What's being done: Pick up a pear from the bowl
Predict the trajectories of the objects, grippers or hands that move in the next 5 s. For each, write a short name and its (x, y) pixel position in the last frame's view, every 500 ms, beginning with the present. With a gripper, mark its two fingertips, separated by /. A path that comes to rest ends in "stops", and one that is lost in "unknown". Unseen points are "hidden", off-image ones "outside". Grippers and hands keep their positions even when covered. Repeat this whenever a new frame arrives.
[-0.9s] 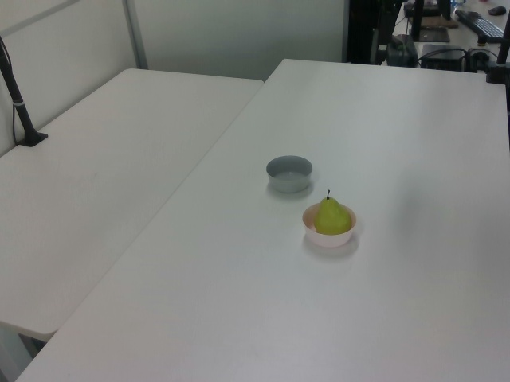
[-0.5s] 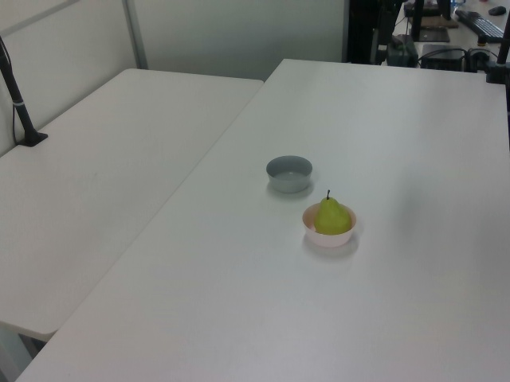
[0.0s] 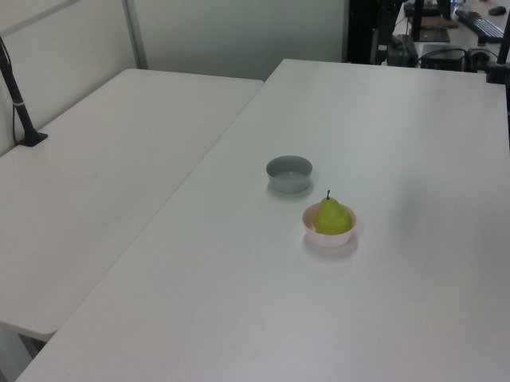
green pear: (332, 218) (332, 218) (332, 218) (332, 218) (332, 218) (332, 218) (332, 218) (332, 217) (330, 201) (350, 156) (374, 104)
gripper: (381, 49)/(380, 62) (384, 55)/(396, 67) (380, 77)/(389, 91) (365, 118)/(370, 135) (348, 157)/(347, 177) (340, 189)/(339, 210) (333, 201)/(331, 222) (332, 209)/(331, 223) (330, 194)/(328, 208) (350, 149)/(347, 161) (379, 92)/(374, 102)

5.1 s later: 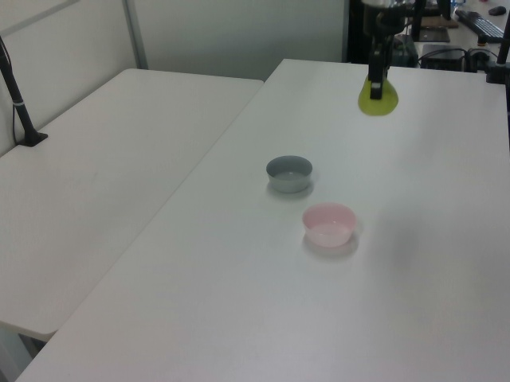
green pear: (378, 96) (389, 71) (387, 61) (372, 85) (360, 116) (358, 143) stops
gripper: (381, 88)/(376, 97) (390, 66)/(389, 75) (388, 57)/(389, 63) (373, 82)/(373, 88) (362, 113)/(360, 121) (359, 137)/(357, 146) (361, 132)/(358, 146) (370, 100)/(364, 115) (395, 50)/(388, 62) (400, 41)/(389, 53) (389, 43)/(385, 56)

